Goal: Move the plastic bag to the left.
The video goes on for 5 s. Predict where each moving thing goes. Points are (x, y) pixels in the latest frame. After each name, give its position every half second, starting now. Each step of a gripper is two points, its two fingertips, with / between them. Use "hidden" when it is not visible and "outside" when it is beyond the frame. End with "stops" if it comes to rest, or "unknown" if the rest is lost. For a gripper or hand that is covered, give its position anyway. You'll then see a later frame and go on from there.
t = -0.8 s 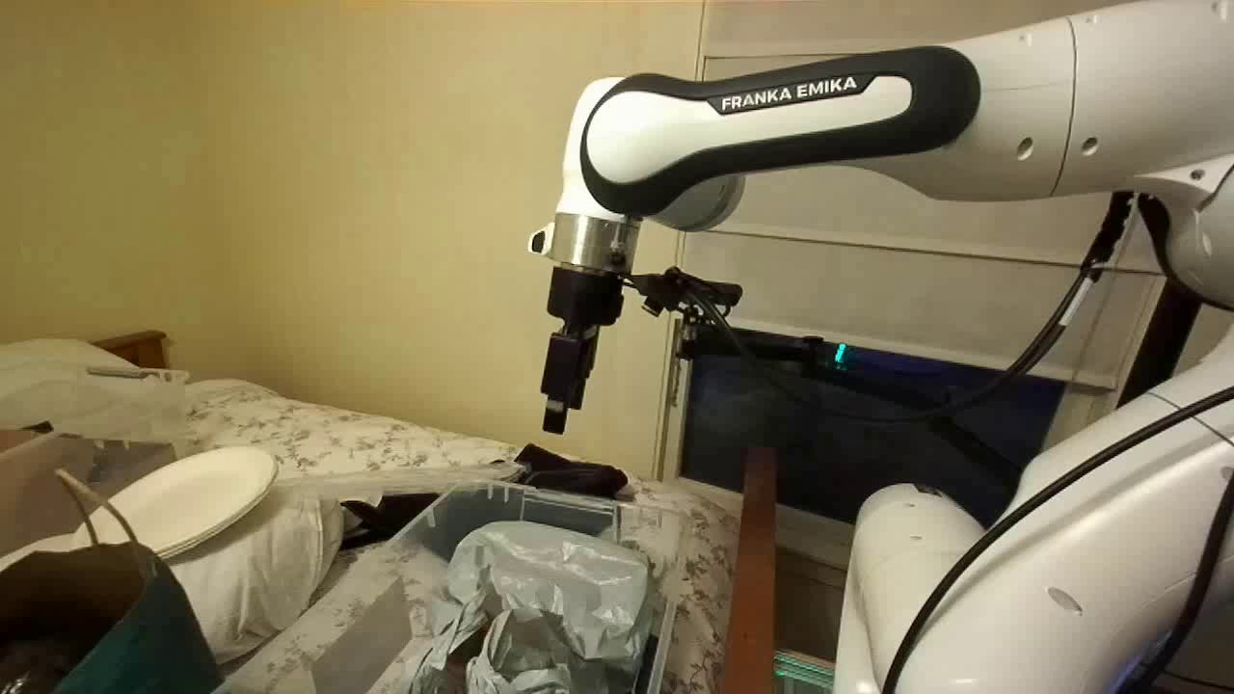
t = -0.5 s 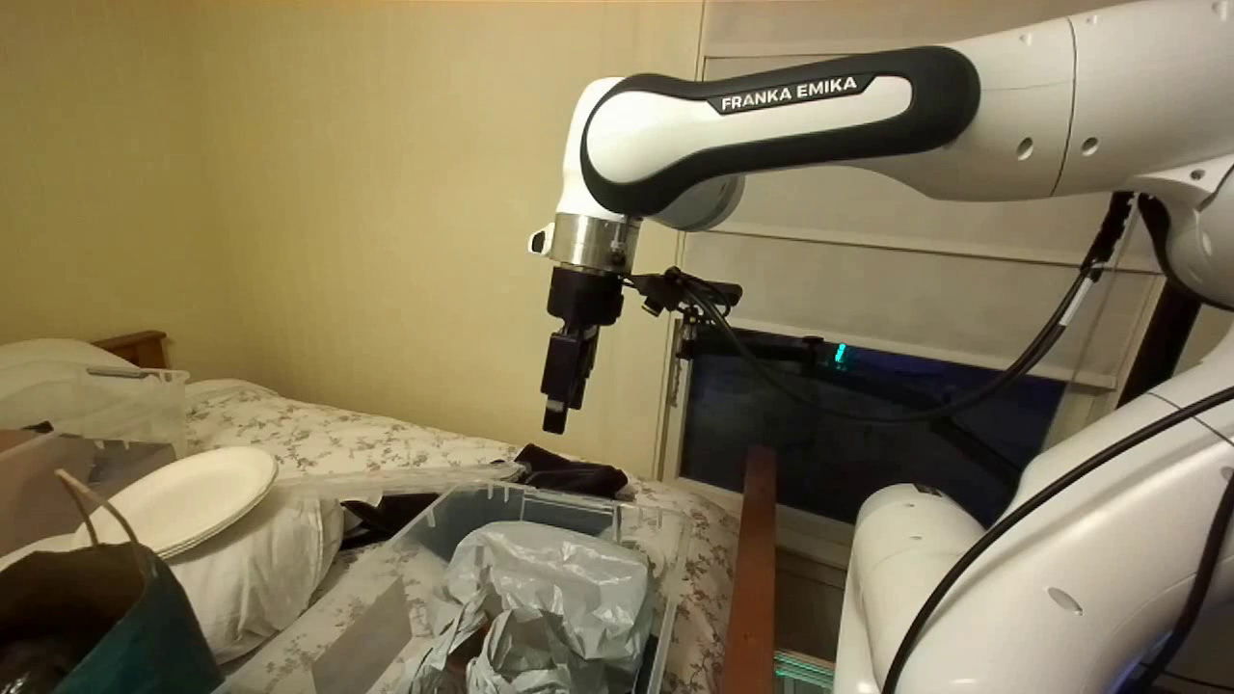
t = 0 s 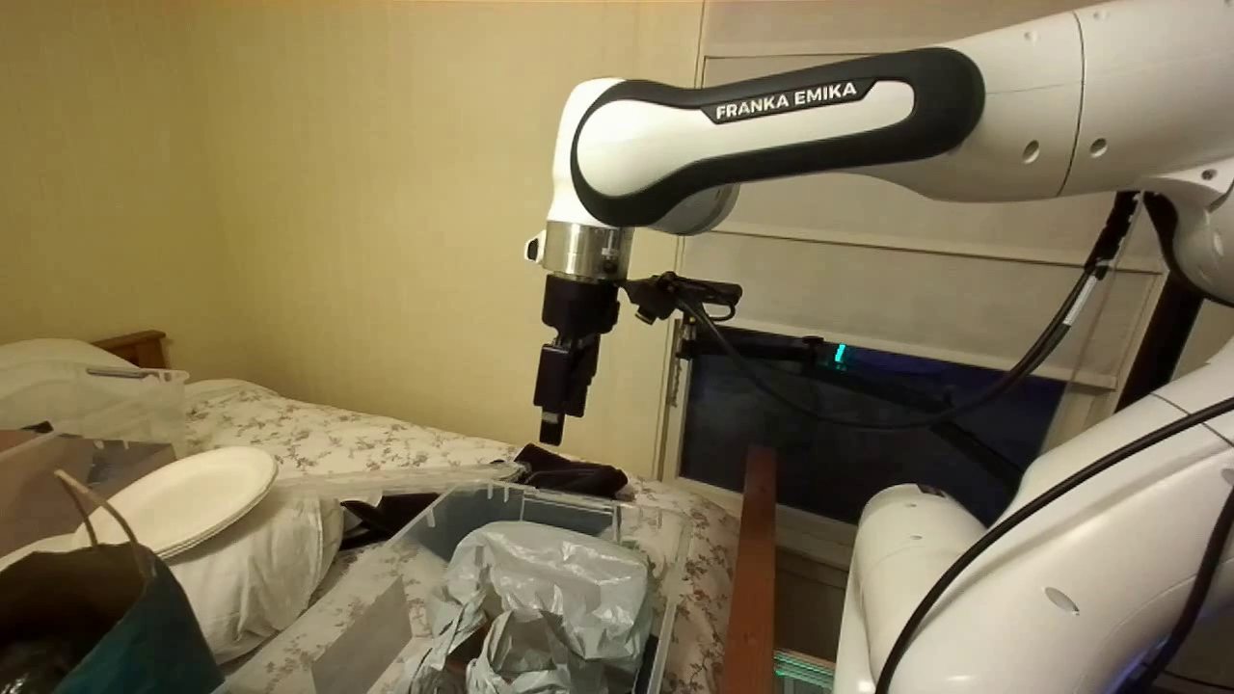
grey plastic bag: (536, 617) (536, 617) (536, 617) (536, 617) (536, 617) (536, 617) (536, 618) (534, 622) (515, 626) (490, 631) (465, 625)
gripper: (575, 414)/(552, 439) (573, 523)/(525, 565) (551, 593)/(478, 631) (557, 588)/(480, 620) (570, 588)/(491, 604) (550, 617)/(469, 621) (521, 664)/(477, 658) (500, 680)/(496, 680) (498, 669)/(497, 669) (433, 624)/(432, 624) (378, 579)/(376, 579)

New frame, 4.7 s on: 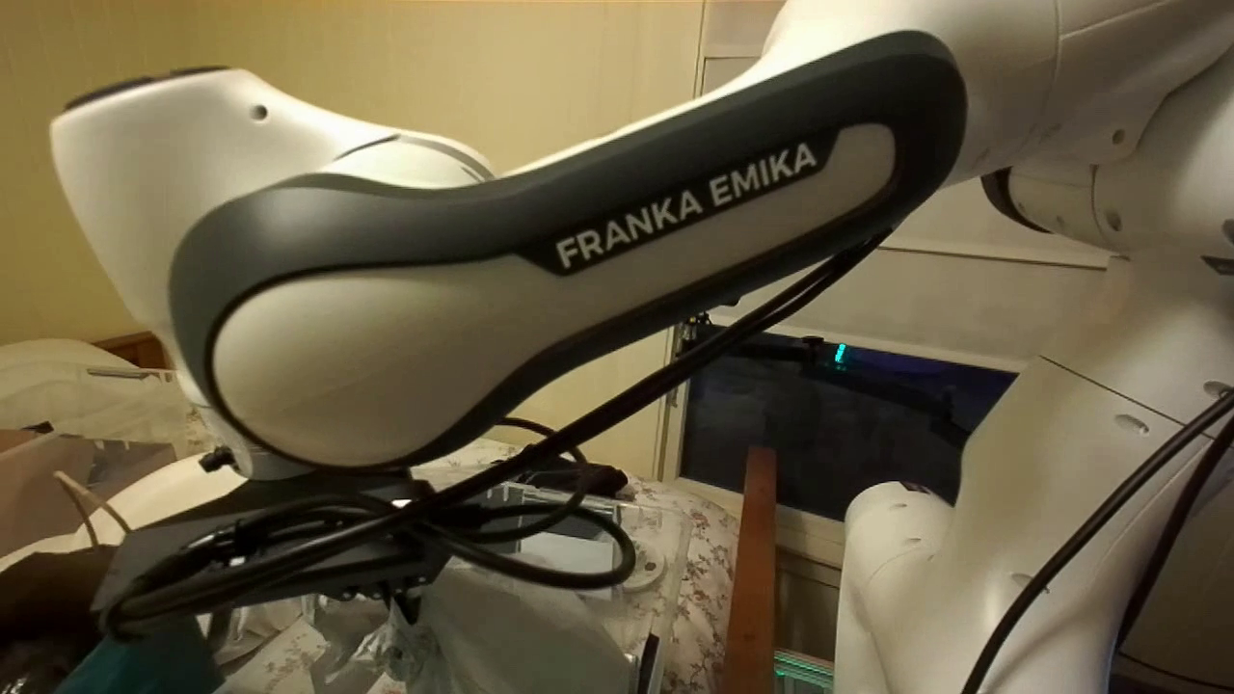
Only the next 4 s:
grey plastic bag: (482, 632) (457, 622) (432, 611) (417, 618) (412, 623) (412, 609) (411, 595) stops
gripper: (408, 605)/(407, 606) (366, 569)/(364, 570) (362, 543)/(360, 543) (407, 547)/(405, 548) (480, 594)/(458, 602) (498, 491)/(425, 501) (505, 462)/(404, 465) (592, 500)/(498, 516) (565, 570)/(467, 578)

